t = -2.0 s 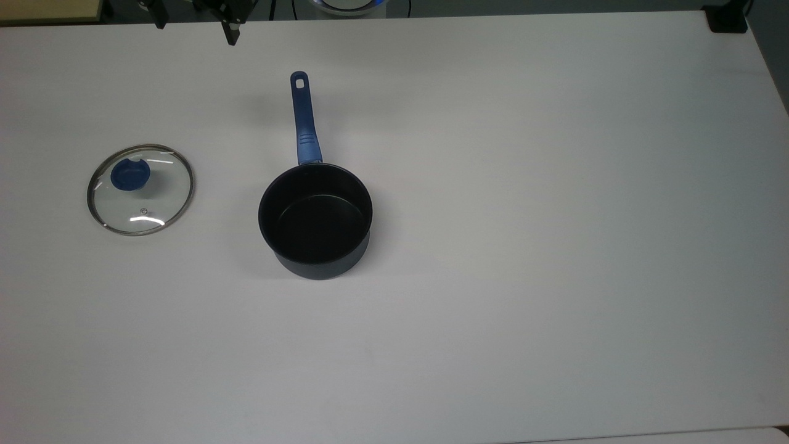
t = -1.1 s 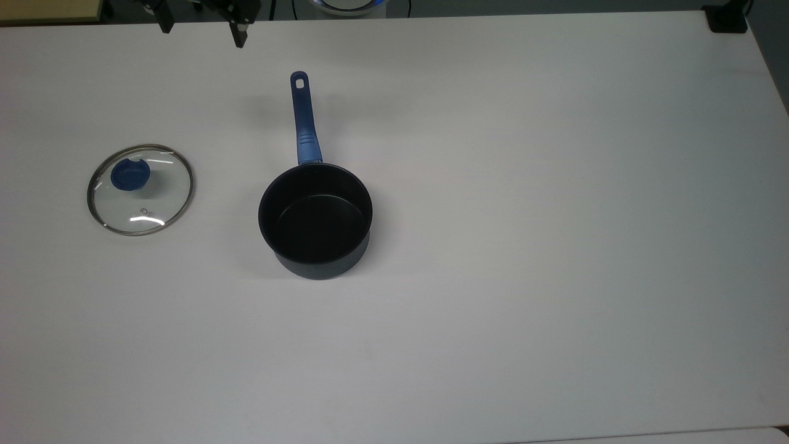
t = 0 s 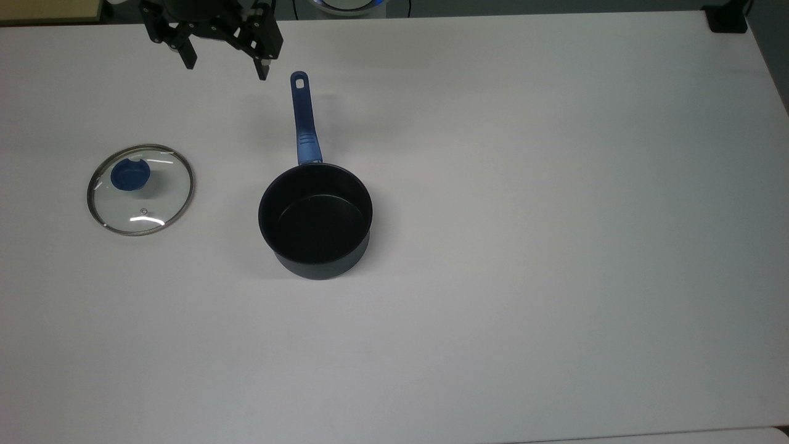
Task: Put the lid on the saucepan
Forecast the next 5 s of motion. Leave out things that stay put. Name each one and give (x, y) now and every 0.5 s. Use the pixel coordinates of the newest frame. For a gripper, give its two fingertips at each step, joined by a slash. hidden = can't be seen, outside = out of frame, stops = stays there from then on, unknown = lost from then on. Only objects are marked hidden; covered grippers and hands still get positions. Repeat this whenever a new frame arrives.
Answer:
black two-finger gripper: (190, 68)/(263, 79) (110, 75)/(181, 90) (109, 120)/(174, 135) (119, 141)/(179, 156) (93, 153)/(150, 168) (83, 164)/(139, 177) (80, 164)/(137, 176) (100, 173)/(157, 186) (110, 175)/(161, 183) (115, 176)/(153, 182) (108, 170)/(145, 176)

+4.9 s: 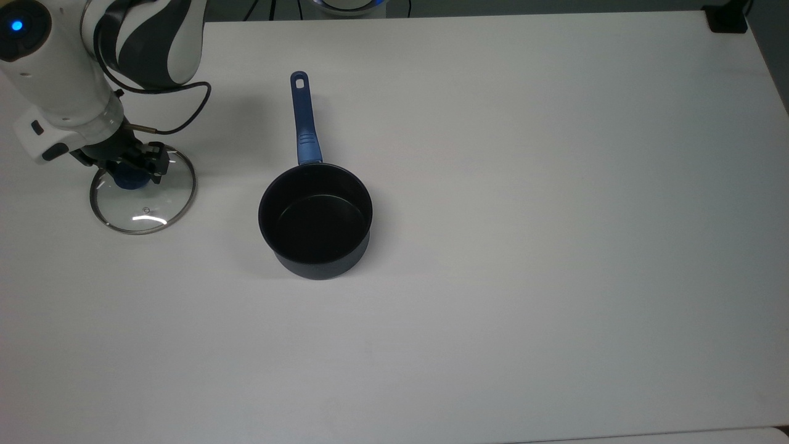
glass lid with blue knob: (143, 187) (122, 172) (128, 155) (229, 171) (288, 186) (311, 203) (312, 216) stops
black two-finger gripper: (113, 174)/(150, 180) (92, 156)/(130, 165) (96, 138)/(136, 146) (198, 154)/(239, 161) (263, 168)/(305, 174) (289, 186)/(331, 190) (291, 200)/(332, 204) (289, 203)/(330, 207) (288, 203)/(332, 207) (283, 202)/(341, 207) (279, 195)/(348, 202)

